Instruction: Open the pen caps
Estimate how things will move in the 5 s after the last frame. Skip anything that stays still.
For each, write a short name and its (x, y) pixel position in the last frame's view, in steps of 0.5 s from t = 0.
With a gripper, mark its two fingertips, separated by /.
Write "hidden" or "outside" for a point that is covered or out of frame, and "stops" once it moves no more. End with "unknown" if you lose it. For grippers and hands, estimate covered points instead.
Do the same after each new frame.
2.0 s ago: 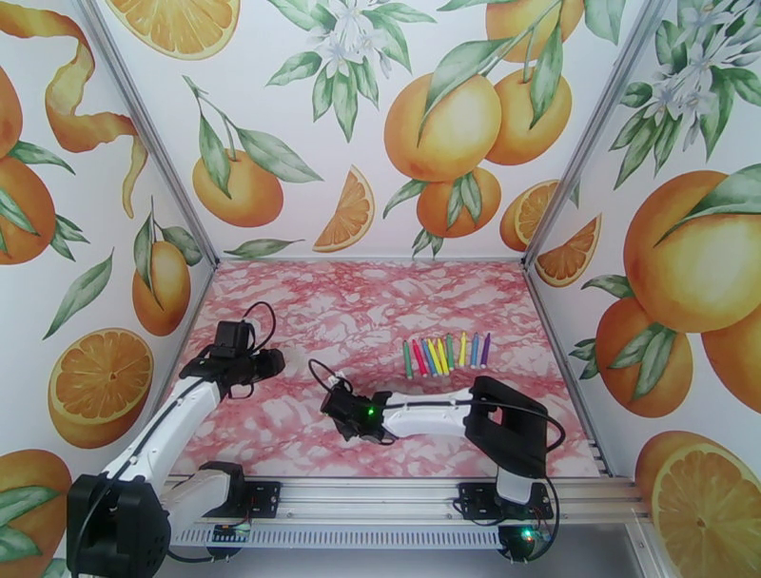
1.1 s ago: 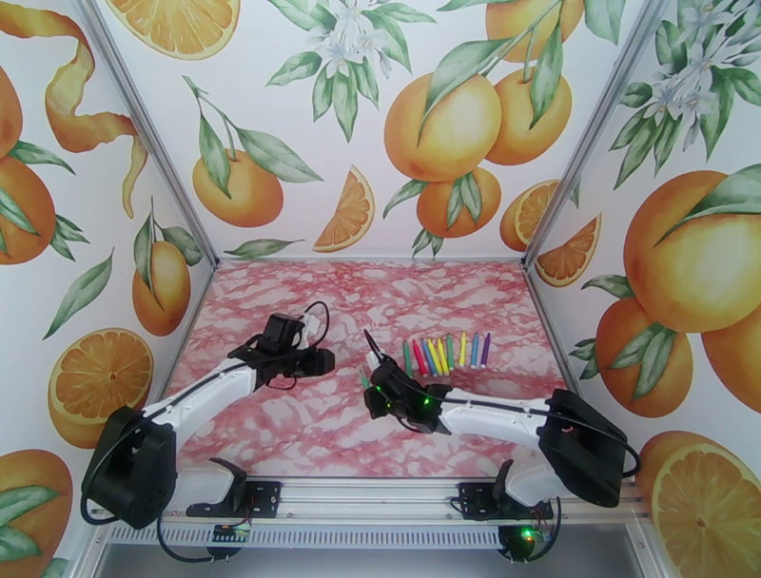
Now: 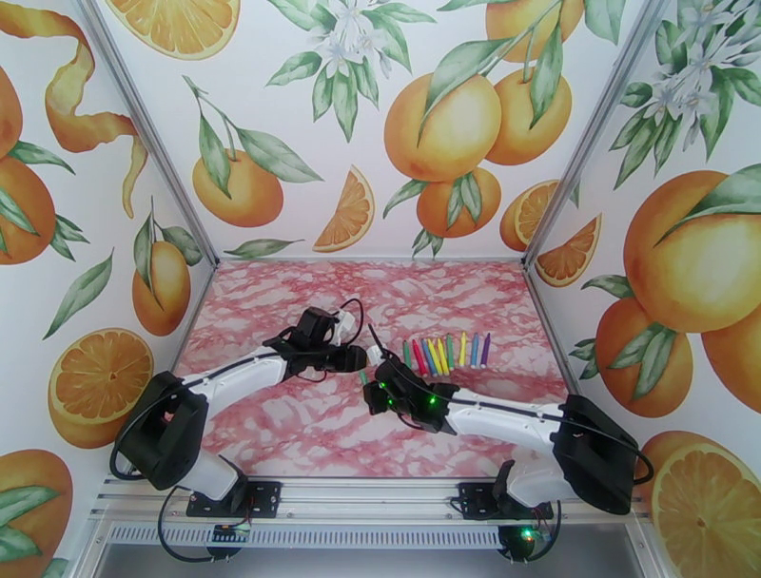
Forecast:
green pen: (366, 385) (352, 388) (347, 389) (347, 389) (346, 388) (350, 392) stops
left gripper: (364, 364)/(364, 353) (365, 362)/(365, 352) (360, 363)/(360, 354) (344, 372)/(347, 361) (336, 384)/(341, 371) (340, 397)/(345, 383) (345, 400)/(349, 387) (335, 383)/(337, 372) (308, 357)/(304, 346) stops
right gripper: (366, 391)/(372, 389) (367, 387)/(375, 383) (368, 387)/(375, 383) (369, 387)/(376, 381) (366, 387)/(373, 380) (361, 384)/(367, 375) (363, 381)/(369, 371) (362, 383)/(371, 373) (345, 394)/(361, 389) (347, 400)/(361, 396) (349, 400)/(358, 397)

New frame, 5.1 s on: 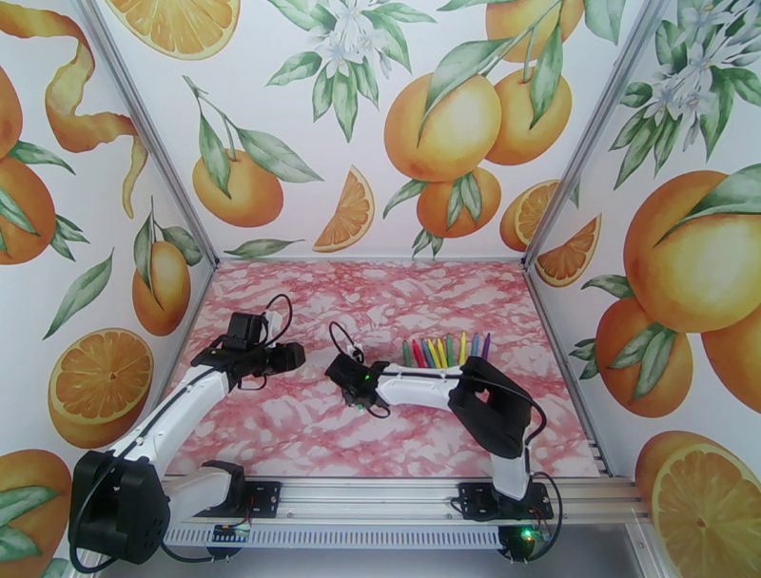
left gripper: (304, 359)/(301, 348) (310, 358)/(307, 347) (328, 353)/(323, 343) (347, 356)/(344, 345) (354, 358)/(352, 346) (354, 359)/(353, 351) (353, 359)/(353, 352) (353, 359)/(353, 352) (355, 359)/(355, 352) (357, 359)/(357, 352) (354, 348)/(353, 341)
right gripper: (350, 400)/(358, 397) (351, 402)/(358, 400) (359, 395)/(365, 392) (355, 386)/(361, 384) (353, 385)/(360, 383) (353, 385)/(360, 383) (353, 386)/(360, 384) (353, 387)/(360, 384) (355, 386)/(362, 383) (359, 385)/(366, 383) (367, 394)/(374, 392)

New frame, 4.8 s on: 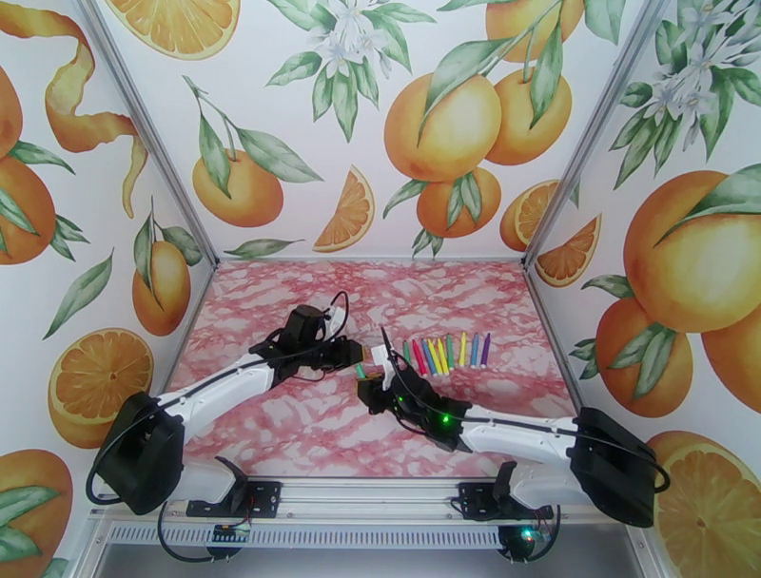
green pen: (363, 378) (377, 402) (392, 378) hidden hidden hidden hidden hidden hidden (398, 364) (398, 364)
left gripper: (358, 359)/(358, 352) (347, 331)/(345, 325) (343, 348)/(343, 342) (338, 362)/(340, 357) (335, 370)/(338, 366) (333, 372)/(338, 370) (328, 372)/(340, 373) (324, 362)/(324, 360) (319, 352)/(307, 347) (303, 342)/(272, 337) (284, 334)/(234, 332)
right gripper: (361, 385)/(369, 383) (375, 408)/(382, 406) (389, 384)/(396, 383) (391, 374)/(398, 373) (391, 373)/(398, 372) (392, 372)/(400, 371) (388, 372)/(404, 370) (396, 360)/(424, 356) (404, 348)/(445, 341) (431, 340)/(483, 339) (466, 339)/(520, 347)

